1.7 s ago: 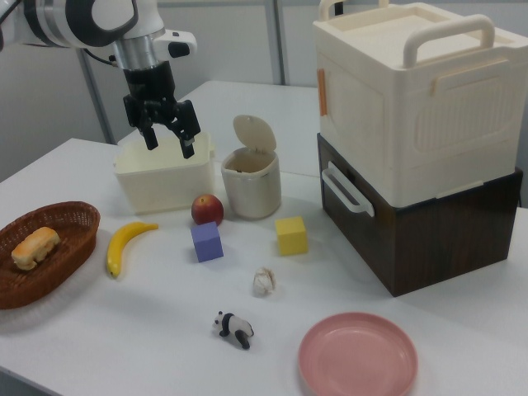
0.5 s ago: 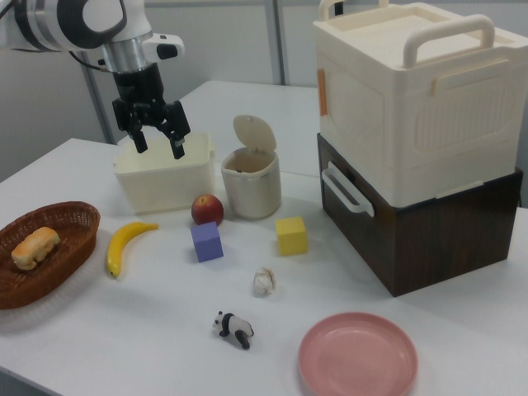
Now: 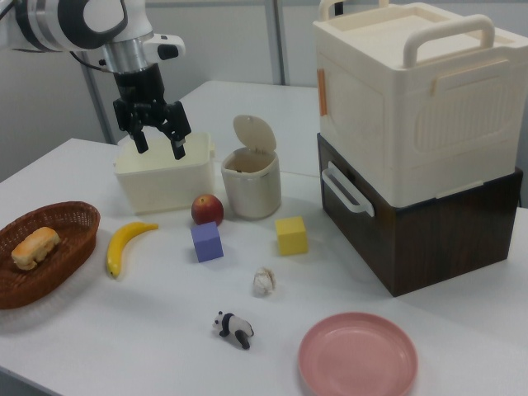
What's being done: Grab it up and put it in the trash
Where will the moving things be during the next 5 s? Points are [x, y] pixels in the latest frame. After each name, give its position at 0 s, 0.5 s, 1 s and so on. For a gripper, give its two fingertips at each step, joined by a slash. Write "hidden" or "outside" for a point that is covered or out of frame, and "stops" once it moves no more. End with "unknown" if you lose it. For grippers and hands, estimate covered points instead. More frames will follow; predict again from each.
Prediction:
gripper: [181, 158]/[147, 153] [192, 158]/[159, 152] [231, 174]/[199, 165] [271, 221]/[242, 207] [274, 247]/[248, 232] [278, 267]/[252, 252] [280, 272]/[254, 258] [277, 283]/[252, 268] [276, 288]/[250, 273] [275, 291]/[251, 277] [271, 287]/[263, 280]

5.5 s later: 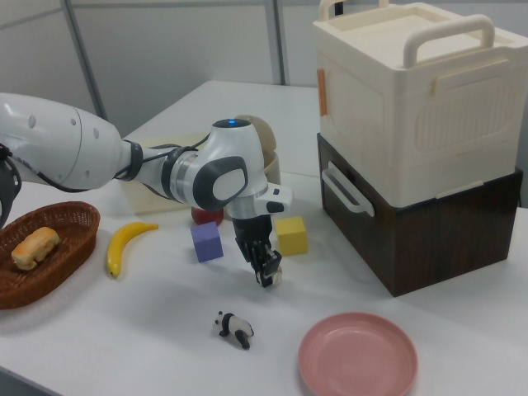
crumpled white paper ball: [270, 276] [268, 243] [265, 209] [263, 175] [259, 162] [254, 150] hidden hidden hidden hidden hidden
gripper: [269, 285]/[265, 282] [269, 283]/[266, 281] [278, 238]/[275, 236] [267, 187]/[263, 185] [246, 162]/[243, 160] [251, 155]/[248, 154] [257, 164]/[251, 162] [266, 163]/[239, 157] [264, 158]/[237, 151] [240, 146]/[212, 140] [205, 154]/[177, 148]

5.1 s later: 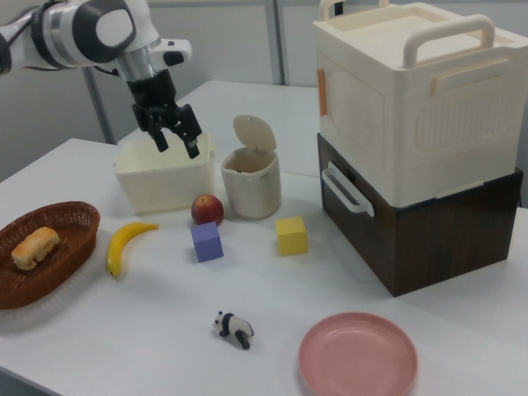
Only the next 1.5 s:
gripper: [196, 157]/[168, 151] [182, 162]/[154, 152] [189, 164]/[161, 151] unknown

